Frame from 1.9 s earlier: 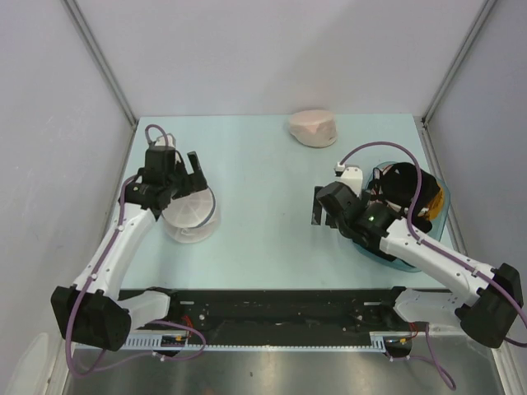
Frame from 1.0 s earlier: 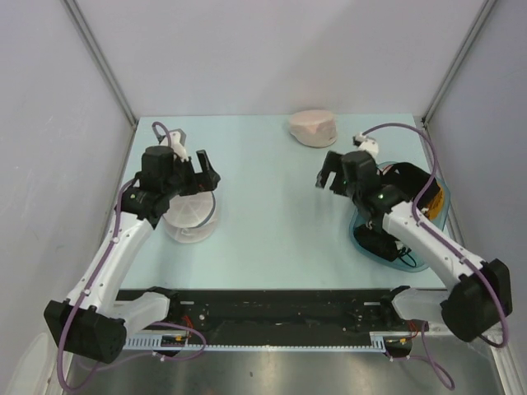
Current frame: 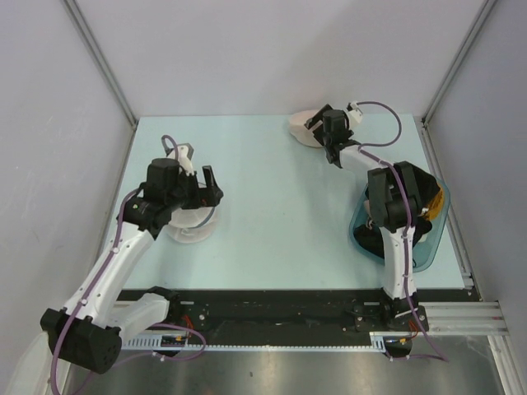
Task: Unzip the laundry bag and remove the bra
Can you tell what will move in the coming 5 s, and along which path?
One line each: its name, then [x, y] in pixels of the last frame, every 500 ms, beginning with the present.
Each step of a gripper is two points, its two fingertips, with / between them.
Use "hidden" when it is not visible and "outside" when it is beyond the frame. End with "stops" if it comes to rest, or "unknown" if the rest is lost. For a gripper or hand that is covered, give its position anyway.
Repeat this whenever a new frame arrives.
beige mesh laundry bag: [313, 128] [310, 128] [304, 159] [302, 199] [301, 214] [302, 213] [305, 198] [303, 190] [304, 197] [307, 211] [300, 211]
robot's left gripper: [194, 195]/[221, 193] [193, 198]/[220, 196] [192, 198]/[219, 196] [195, 198]/[222, 197] [244, 208]/[270, 222] [288, 210]/[310, 228] [303, 207]/[303, 207] [286, 185]/[286, 185] [289, 185]/[289, 185] [266, 188]/[286, 190] [283, 220]/[299, 238]
robot's right gripper: [311, 121]/[326, 137] [314, 125]/[314, 125] [305, 150]/[305, 150] [299, 198]/[302, 198] [323, 184]/[349, 192] [360, 191]/[388, 203] [351, 201]/[379, 211] [328, 201]/[353, 208] [320, 203]/[323, 204] [324, 207]/[324, 207] [310, 209]/[310, 209]

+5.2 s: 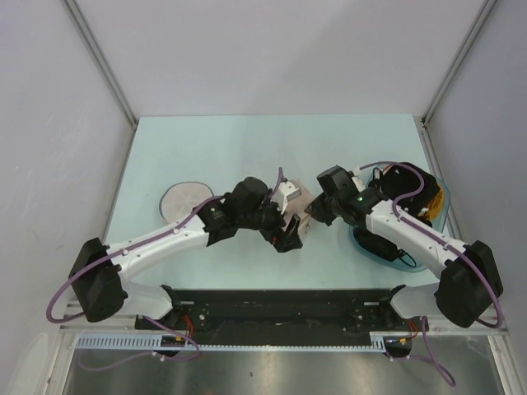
beige mesh laundry bag: [297, 211] [297, 212] [297, 222] [289, 213] [299, 224] [302, 220] [310, 220] [310, 219] [310, 219] [304, 216] [286, 207]
robot's left gripper: [286, 226]/[302, 244] [289, 220]/[305, 234] [293, 226]/[293, 226] [283, 210]/[283, 210] [284, 216]/[284, 216] [281, 198]/[289, 207] [260, 205]/[277, 207] [267, 219]/[281, 209] [275, 223]/[286, 210] [285, 212]/[285, 212] [272, 196]/[272, 196]
robot's right gripper: [307, 211]/[307, 211] [305, 213]/[305, 213] [304, 192]/[324, 210] [336, 200]/[360, 198] [306, 219]/[322, 211] [313, 215]/[313, 215] [316, 209]/[316, 209] [312, 207]/[312, 207] [313, 206]/[313, 206] [310, 200]/[318, 217] [308, 201]/[325, 212]

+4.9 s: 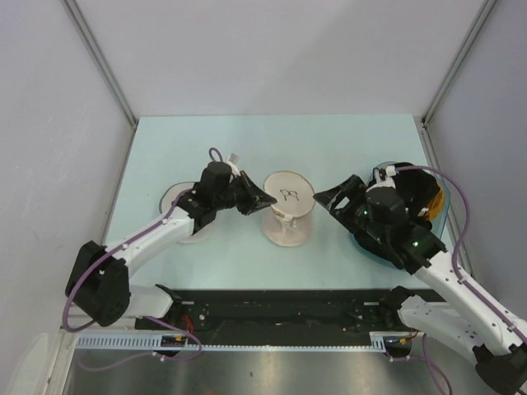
beige mesh laundry bag: [288, 208] [278, 202] [278, 203] [282, 203] [282, 203] [283, 203] [283, 203] [284, 203] [290, 203] [293, 209] [294, 210]
robot's left gripper: [275, 200]/[275, 200] [270, 197]/[270, 197] [270, 200]/[270, 200] [281, 203]/[281, 203] [280, 202]/[280, 202] [280, 201]/[280, 201] [280, 201]/[280, 201] [279, 200]/[279, 200] [278, 196]/[278, 196] [270, 191]/[289, 185] [268, 214]/[285, 207]
robot's right gripper: [315, 196]/[330, 210] [284, 225]/[300, 230] [284, 221]/[300, 221] [282, 230]/[300, 227] [282, 233]/[299, 229] [283, 232]/[298, 229] [283, 228]/[294, 226] [293, 229]/[293, 229] [300, 229]/[300, 229] [292, 237]/[292, 237] [292, 239]/[292, 239]

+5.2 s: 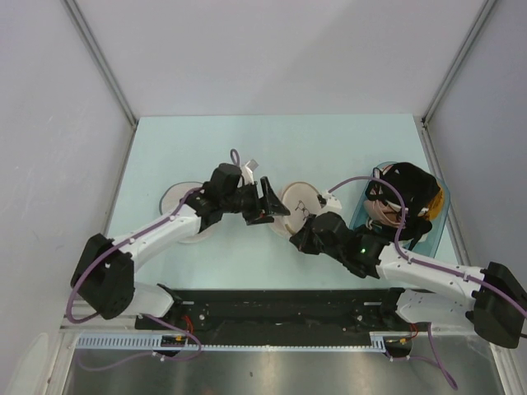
robot's left gripper: [275, 219]/[289, 212] [287, 215]/[287, 215] [280, 197]/[280, 197] [270, 191]/[289, 187] [270, 218]/[288, 212] [289, 221]/[289, 221] [276, 195]/[276, 195] [273, 207]/[292, 202] [283, 227]/[302, 220] [294, 218]/[294, 218] [292, 197]/[292, 197]
robot's right gripper: [292, 239]/[292, 239] [296, 236]/[296, 236] [306, 234]/[306, 234] [291, 242]/[291, 242] [291, 236]/[291, 236] [292, 238]/[292, 238] [310, 232]/[310, 232] [312, 236]/[312, 236] [306, 239]/[306, 239] [312, 235]/[312, 235] [303, 238]/[303, 238]

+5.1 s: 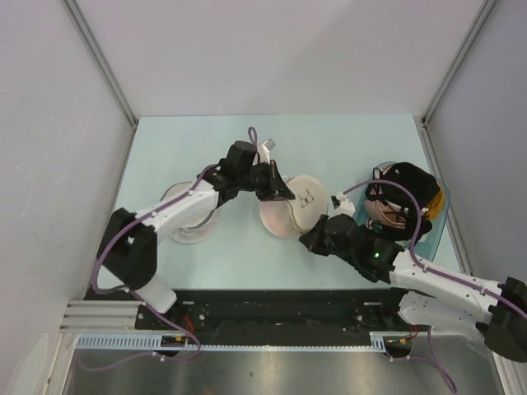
robot's left gripper: [293, 196]/[293, 196] [270, 192]/[288, 189] [279, 222]/[292, 216] [295, 220]/[295, 220] [282, 192]/[282, 192] [274, 194]/[293, 188] [275, 223]/[292, 220] [290, 224]/[290, 224] [284, 222]/[297, 218] [288, 213]/[288, 213] [282, 196]/[285, 195]
robot's right gripper: [301, 239]/[301, 239] [294, 237]/[294, 237] [291, 237]/[291, 237] [293, 235]/[293, 235] [314, 225]/[314, 225] [295, 240]/[295, 240] [293, 234]/[293, 234] [294, 233]/[294, 233] [296, 234]/[296, 234] [309, 231]/[309, 231] [303, 235]/[303, 235]

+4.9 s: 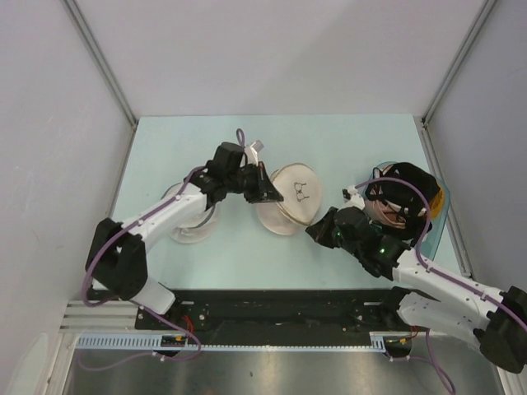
beige mesh laundry bag: [291, 199] [289, 209] [290, 207] [292, 207] [295, 208] [293, 210] [293, 211] [295, 212] [295, 212] [299, 213] [295, 215]
pink bra: hidden [282, 211] [283, 210] [285, 209] [289, 207] [286, 209] [282, 211] [282, 211] [282, 211] [282, 211] [282, 190]
robot's left gripper: [282, 198]/[282, 198] [259, 189]/[279, 186] [271, 221]/[290, 218] [283, 216]/[283, 216] [280, 210]/[280, 210] [276, 213]/[276, 213] [272, 225]/[272, 225] stops
robot's right gripper: [308, 230]/[308, 230] [294, 237]/[294, 237] [291, 234]/[291, 234] [295, 235]/[295, 235] [314, 232]/[314, 232] [303, 231]/[325, 238] [291, 210]/[309, 215] [294, 207]/[314, 213] [277, 198]/[293, 202] [283, 207]/[283, 207] [284, 177]/[284, 177]

